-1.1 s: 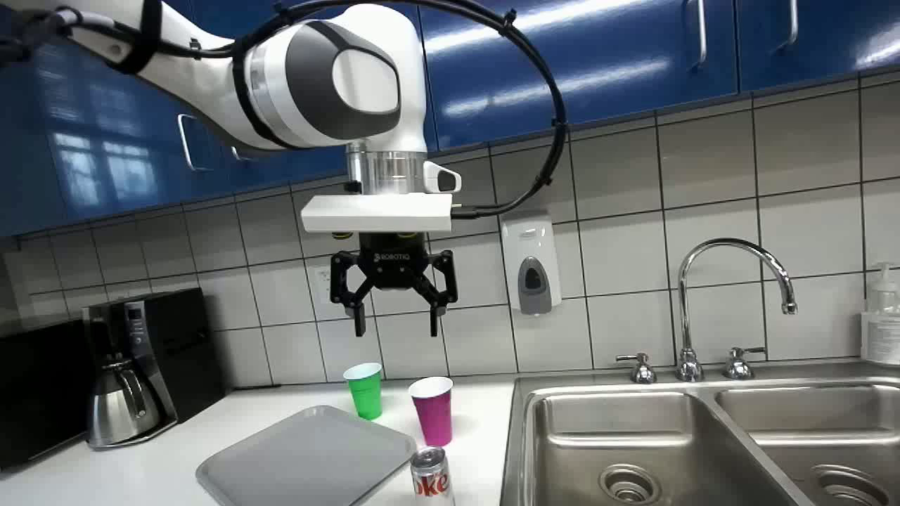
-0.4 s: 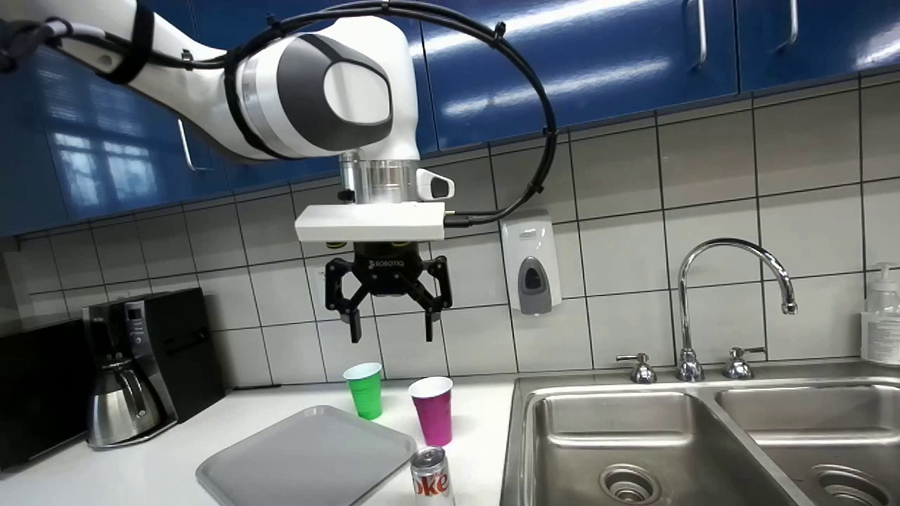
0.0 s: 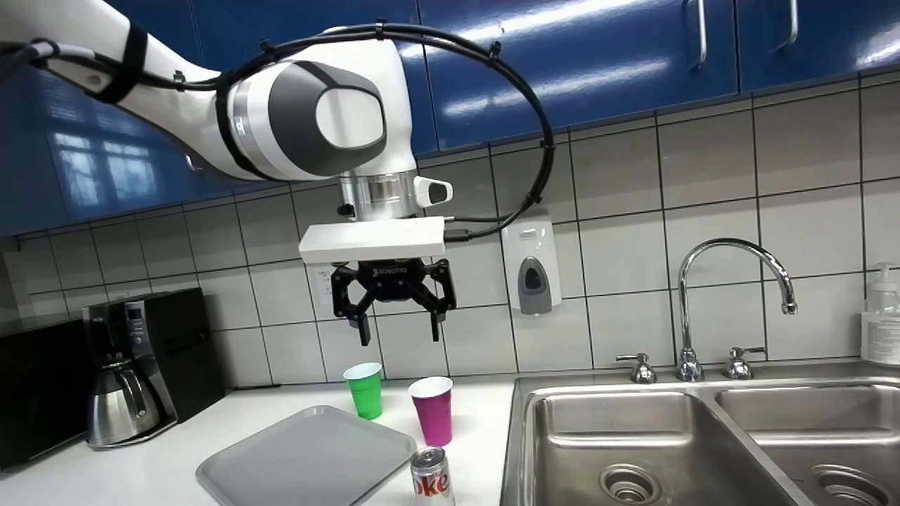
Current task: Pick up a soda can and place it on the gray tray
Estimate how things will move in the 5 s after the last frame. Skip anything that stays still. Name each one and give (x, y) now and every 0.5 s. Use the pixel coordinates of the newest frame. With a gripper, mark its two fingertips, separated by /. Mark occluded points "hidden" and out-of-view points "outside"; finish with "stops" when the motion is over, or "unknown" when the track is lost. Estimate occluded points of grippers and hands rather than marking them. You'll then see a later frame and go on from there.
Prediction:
gripper: (436, 338)/(371, 344) (434, 354)/(371, 363) (436, 368)/(376, 379) (442, 394)/(384, 405) (446, 418)/(389, 429) (452, 435)/(397, 446) (458, 451)/(404, 462) (465, 471)/(409, 483) (459, 476)/(404, 489) (456, 483)/(419, 491) (456, 480)/(419, 489)

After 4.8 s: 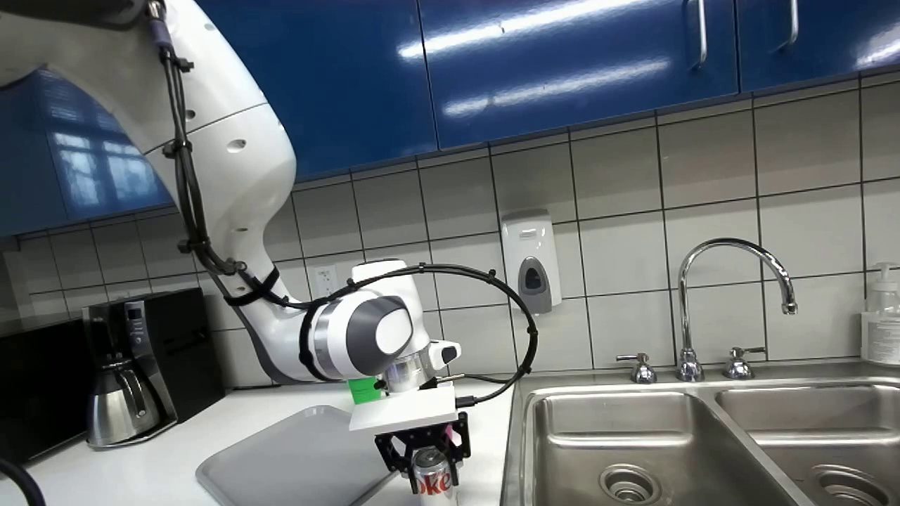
silver Diet Coke can: (435, 485) (432, 459) (411, 430) (382, 406) (349, 406) (326, 425) (319, 447) (318, 460) (321, 470) stops
gripper: (456, 482)/(419, 491) (452, 455)/(417, 463) (440, 416)/(406, 422) (402, 401)/(369, 408) (369, 402)/(336, 409) (346, 419)/(312, 427) (338, 441)/(303, 450) (337, 453)/(302, 463) (344, 451)/(299, 463) (350, 441)/(300, 455) (348, 421)/(298, 434)

